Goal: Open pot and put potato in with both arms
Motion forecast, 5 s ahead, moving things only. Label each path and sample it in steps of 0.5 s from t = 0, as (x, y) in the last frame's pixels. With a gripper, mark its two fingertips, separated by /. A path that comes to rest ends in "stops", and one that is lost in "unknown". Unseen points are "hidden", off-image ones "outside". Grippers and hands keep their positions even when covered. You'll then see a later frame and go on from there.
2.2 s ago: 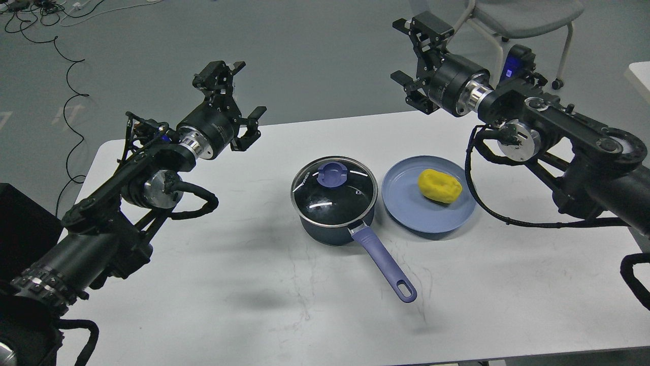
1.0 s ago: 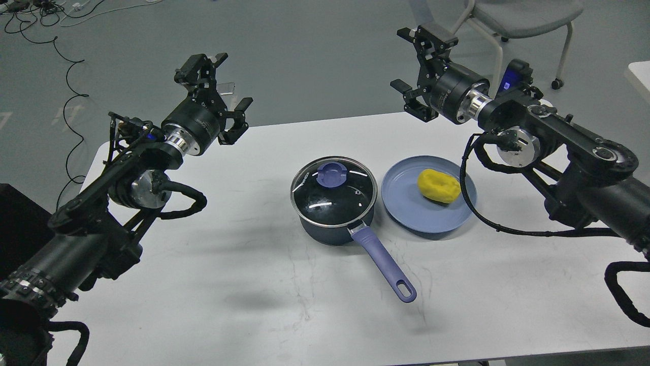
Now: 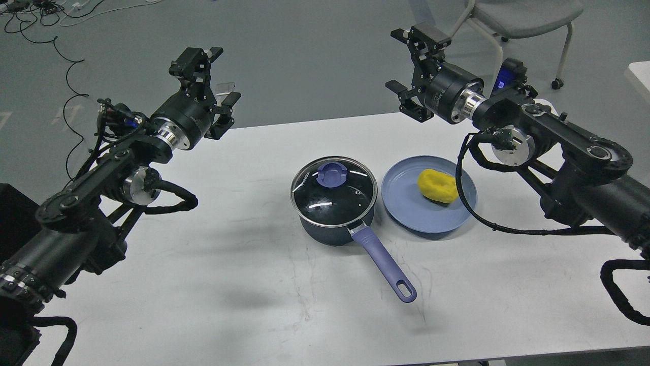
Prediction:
robot's left gripper: (221, 40)/(234, 81) (272, 24)/(251, 42) (377, 113)/(349, 74) (404, 161)/(384, 111) (398, 178)/(379, 131) (366, 163)/(342, 128) (348, 187)/(326, 153) (357, 192)/(336, 157) (356, 192)/(334, 158) (353, 192)/(331, 159) (350, 199)/(328, 168)
robot's right gripper: (392, 30)/(385, 79) (397, 26)/(390, 75) (399, 29)/(392, 78) (405, 29)/(398, 77) (413, 39)/(406, 86) (440, 76)/(432, 119) (448, 76)/(438, 119) (450, 77)/(440, 120) (451, 82)/(441, 124) stops

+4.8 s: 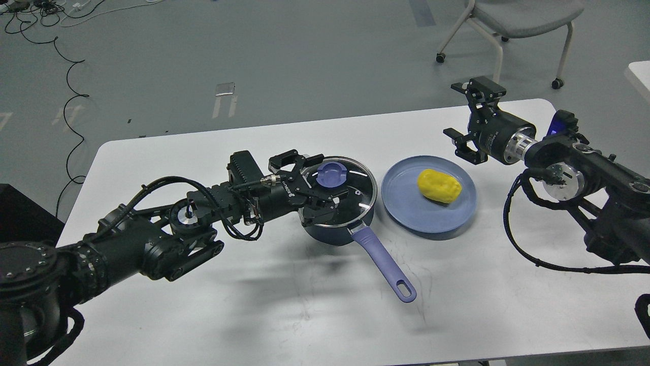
glass lid with blue knob: (334, 191) (333, 190) (331, 188) (329, 184) (297, 139) (196, 201) (202, 222) stops
robot's left gripper: (350, 198)/(328, 165) (349, 188)/(332, 167) (345, 186)/(330, 165) (346, 186)/(330, 164) (308, 133)/(288, 115) (211, 189)/(189, 177) (213, 218)/(188, 205) (213, 214)/(182, 200) (180, 108)/(162, 128) (147, 67)/(162, 108) (146, 67)/(162, 107)
robot's right gripper: (452, 85)/(443, 127) (452, 90)/(444, 132) (454, 91)/(446, 132) (454, 92)/(446, 134) (449, 91)/(442, 132) (450, 93)/(443, 134) (448, 97)/(443, 138) (444, 92)/(439, 133) (411, 117)/(442, 124) (425, 177)/(453, 158) (427, 188)/(440, 179)

